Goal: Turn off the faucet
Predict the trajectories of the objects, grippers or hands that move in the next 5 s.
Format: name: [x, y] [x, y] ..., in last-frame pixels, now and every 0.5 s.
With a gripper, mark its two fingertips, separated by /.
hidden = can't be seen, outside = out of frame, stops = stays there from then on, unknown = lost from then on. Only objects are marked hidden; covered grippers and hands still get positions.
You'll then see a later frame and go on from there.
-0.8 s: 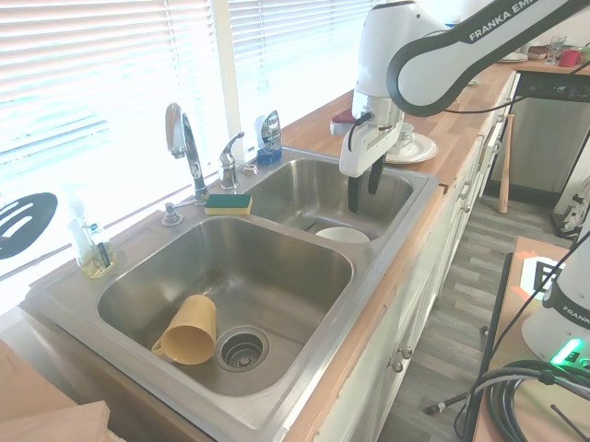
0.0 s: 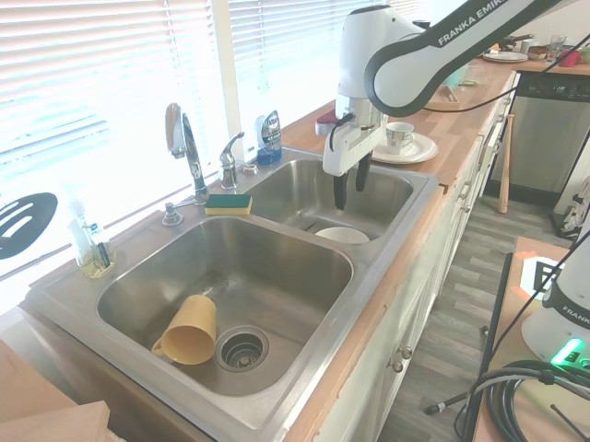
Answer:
robot gripper: [340, 208]/[360, 191] [345, 203]/[358, 192] [347, 198]/[352, 194] [312, 170]/[315, 168] [274, 144]/[277, 142] [243, 125]/[246, 123] [238, 132]/[240, 130] [237, 135]/[239, 133] [237, 142]/[240, 140] [243, 146]/[246, 145] [284, 161]/[287, 159]

